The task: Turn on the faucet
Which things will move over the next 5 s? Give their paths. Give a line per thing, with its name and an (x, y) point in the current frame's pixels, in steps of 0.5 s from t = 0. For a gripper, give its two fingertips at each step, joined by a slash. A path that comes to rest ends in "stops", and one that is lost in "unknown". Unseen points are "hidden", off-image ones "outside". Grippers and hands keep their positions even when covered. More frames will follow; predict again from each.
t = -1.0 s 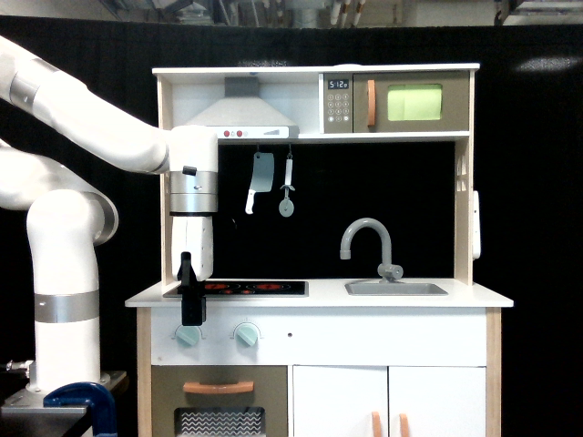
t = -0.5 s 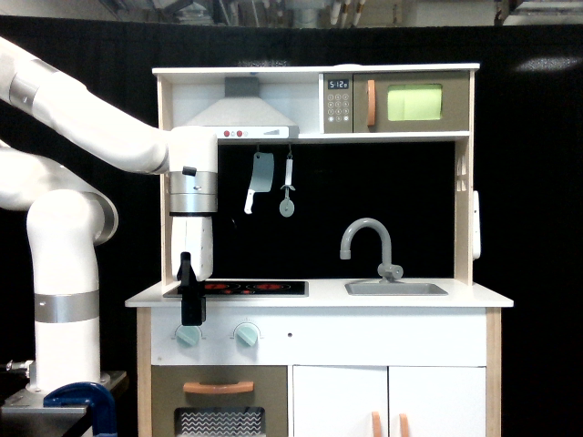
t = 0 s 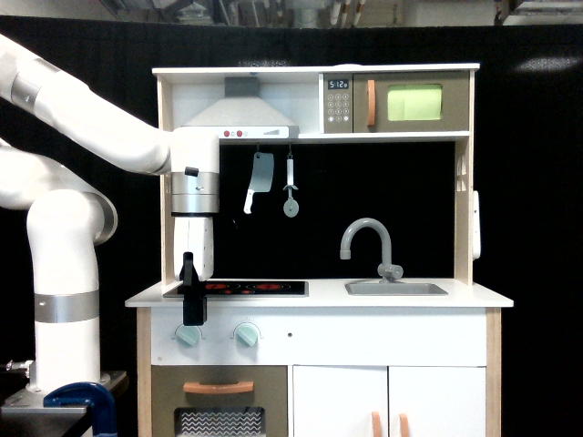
gripper: (195, 324)/(195, 324) (200, 314)/(193, 320) (201, 300)/(195, 309) (211, 286)/(215, 294) (238, 267)/(272, 275) (251, 259)/(298, 266) (251, 253)/(298, 258) (248, 253)/(294, 256) (246, 250)/(292, 252) (251, 245)/(295, 246) (265, 241)/(307, 243)

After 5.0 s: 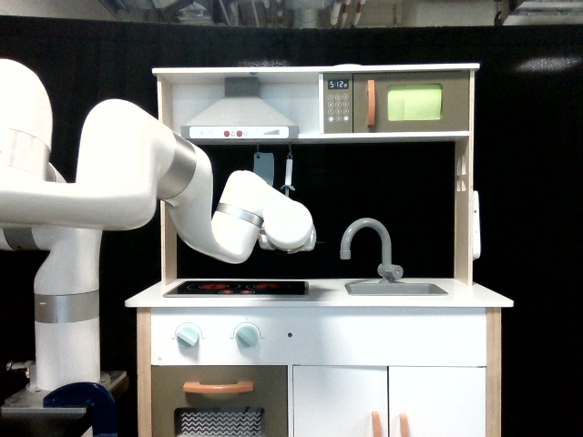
gray curved faucet: (371, 249) (371, 249) (371, 249) (371, 249) (372, 249) (373, 249) (373, 249) (379, 249) (386, 249) (395, 249) (398, 249)
gripper: (265, 241)/(307, 243) (275, 240)/(315, 242) (282, 242)/(322, 243) (288, 245)/(327, 246) (295, 246)/(335, 248) (303, 248)/(344, 249) (308, 249)/(348, 250) (317, 248)/(358, 250) (330, 249)/(372, 250) (347, 250)/(390, 252) (352, 251)/(395, 252)

